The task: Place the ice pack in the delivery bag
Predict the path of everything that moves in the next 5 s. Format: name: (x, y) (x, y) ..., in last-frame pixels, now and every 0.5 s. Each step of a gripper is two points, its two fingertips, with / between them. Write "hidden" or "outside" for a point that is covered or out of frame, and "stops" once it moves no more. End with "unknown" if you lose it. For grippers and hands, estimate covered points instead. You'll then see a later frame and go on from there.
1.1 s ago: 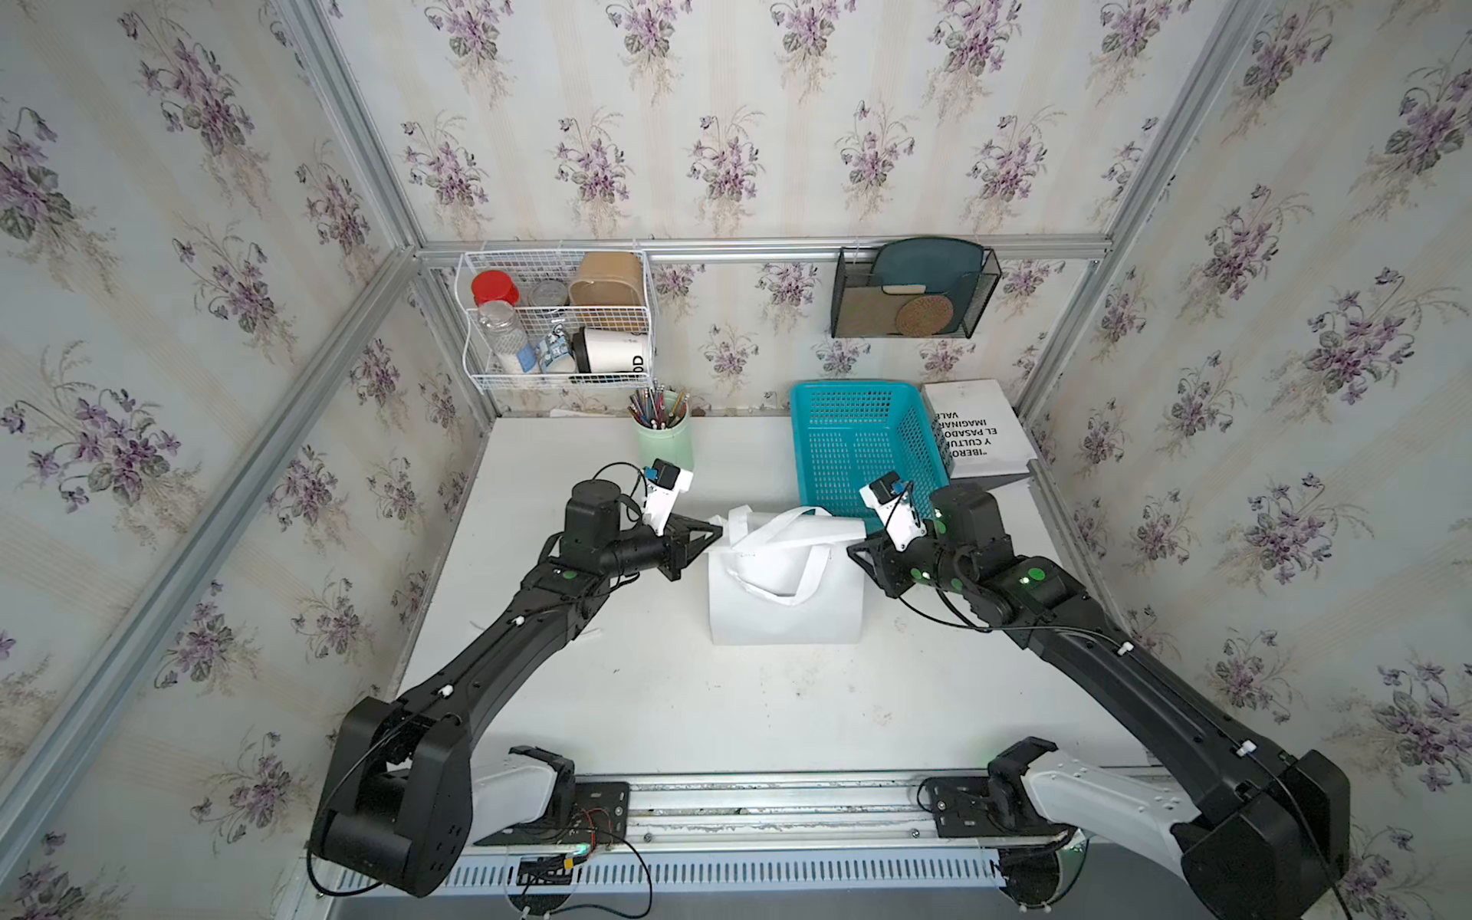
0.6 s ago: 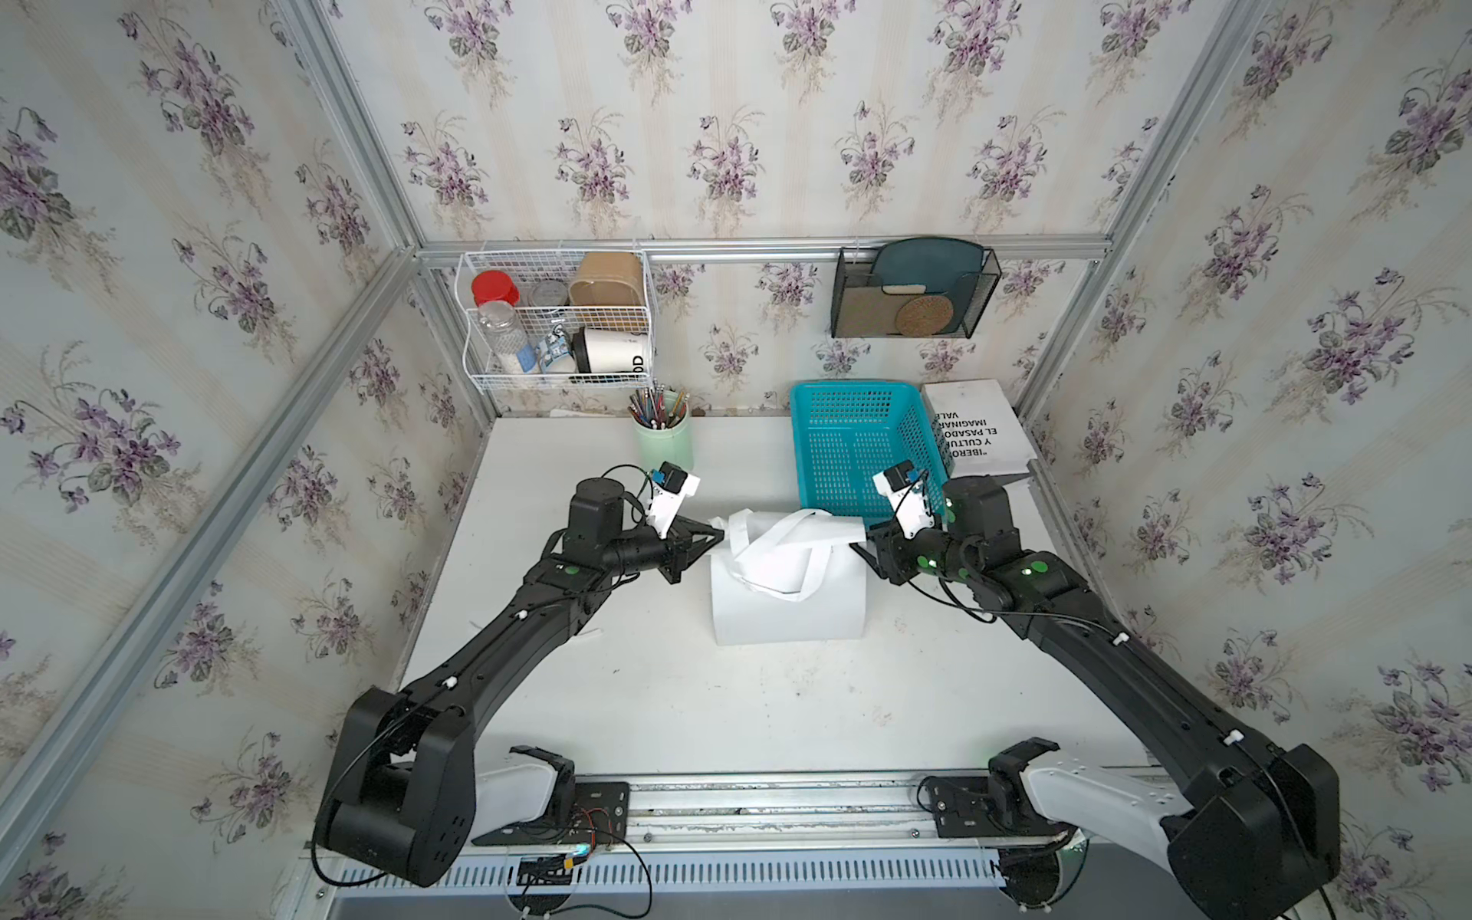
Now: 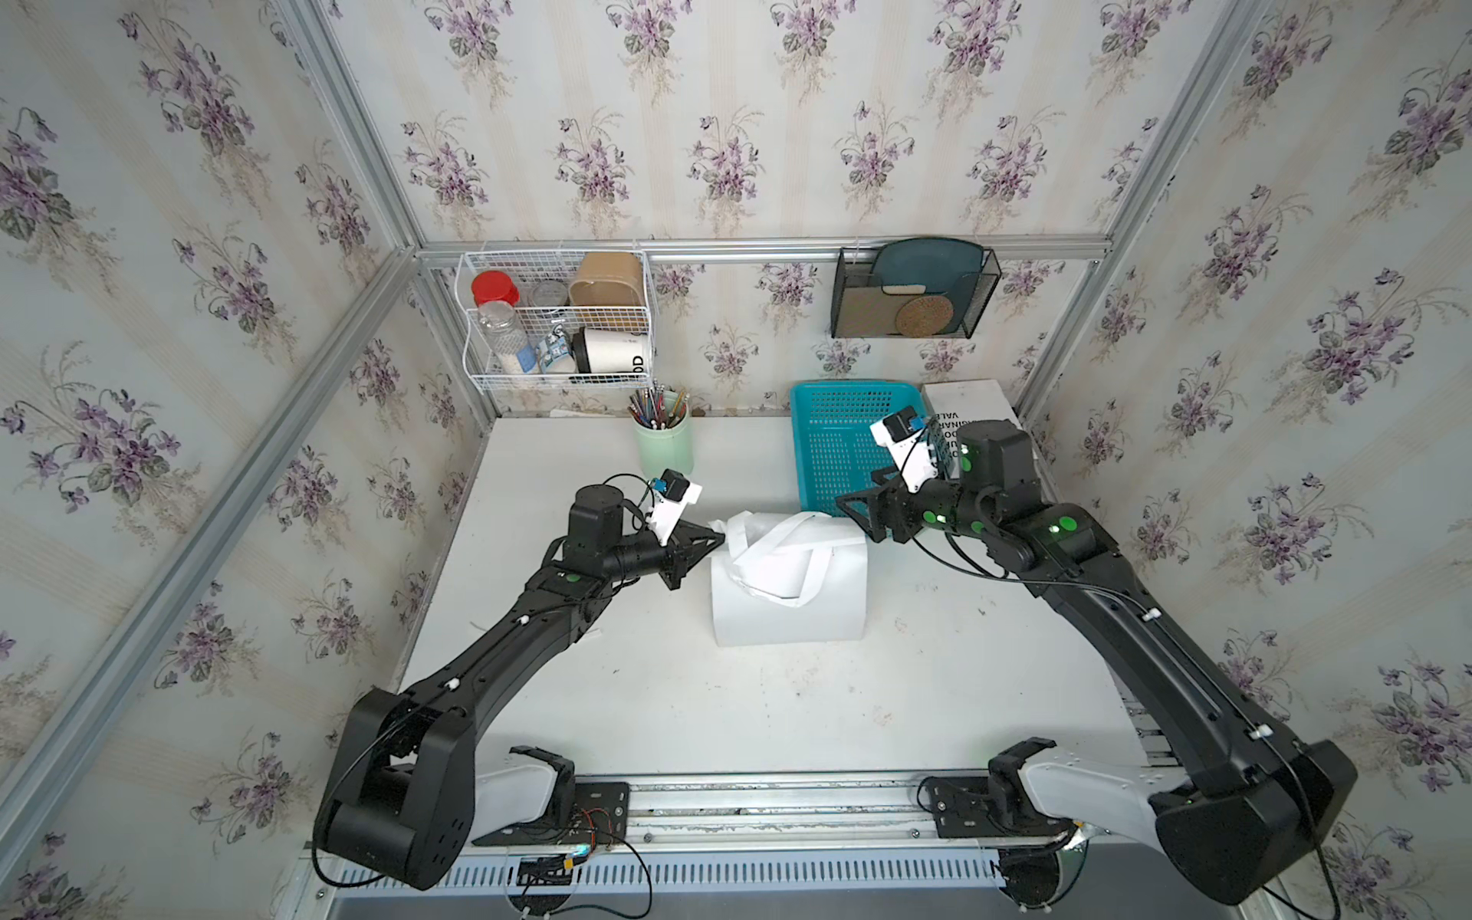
robot's right gripper: (837, 501)/(871, 477) (815, 537)/(836, 513) (810, 537)/(835, 501) (835, 545)/(850, 528) (821, 552)/(841, 519) (844, 541)/(845, 538) (844, 549)/(845, 547) (848, 560)/(849, 557) (810, 578)/(820, 535) (760, 550)/(765, 533) (811, 560)/(816, 547)

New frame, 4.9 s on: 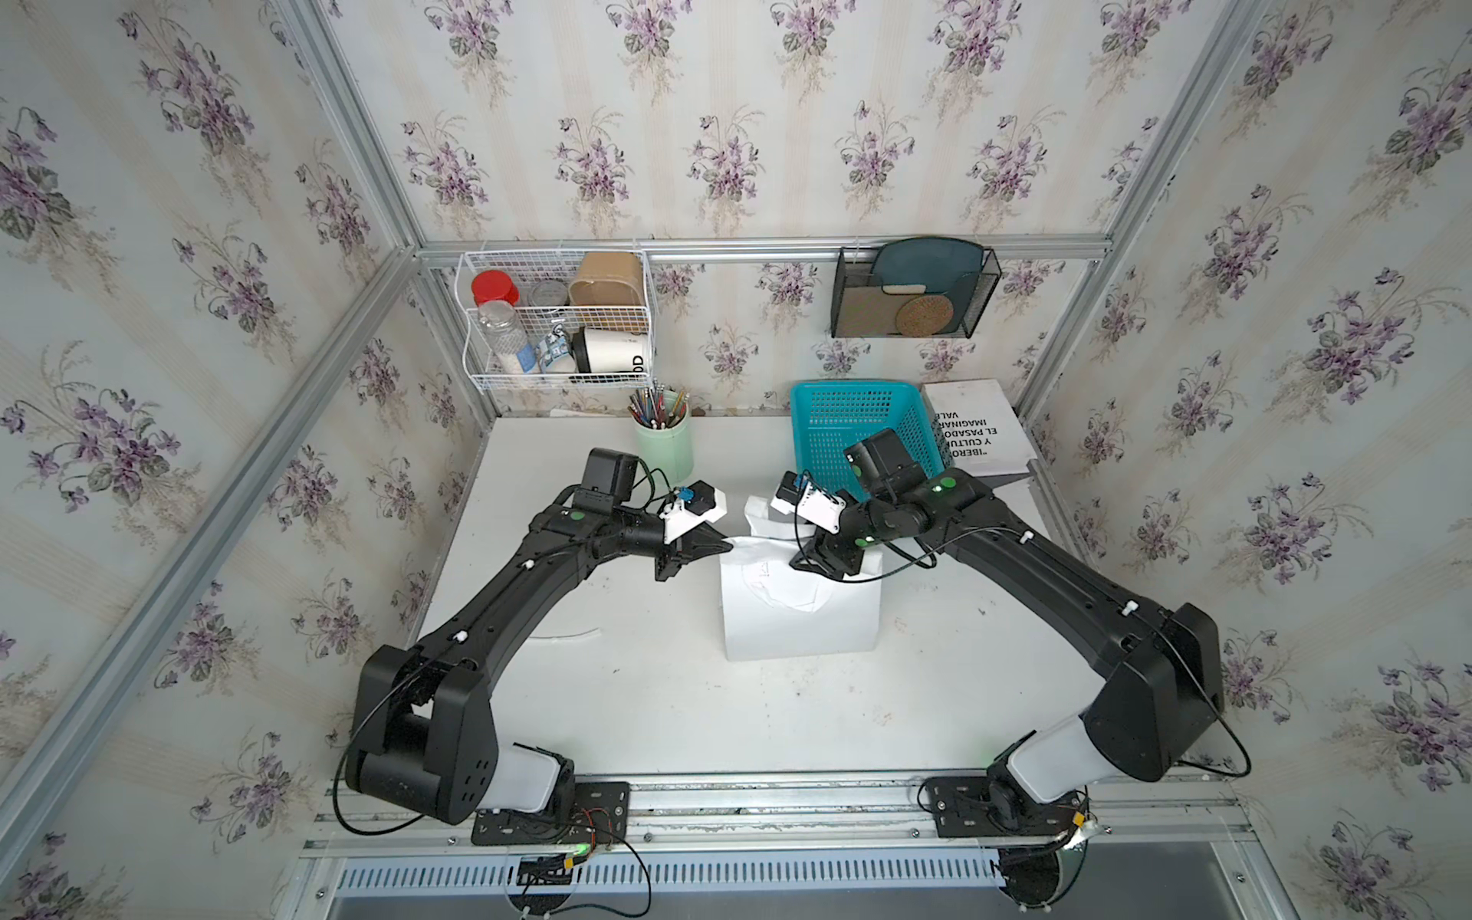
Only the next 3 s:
robot's left gripper: (730, 545)/(730, 547) (730, 538)/(730, 540) (719, 509)/(727, 541) (619, 499)/(663, 514) (573, 548)/(622, 554) (556, 535)/(606, 534) (556, 533)/(606, 532)
robot's right gripper: (794, 565)/(804, 534) (849, 560)/(856, 547) (854, 553)/(882, 514) (926, 524)/(990, 529) (978, 577)/(1040, 596) (958, 518)/(1013, 530) (941, 533)/(996, 541)

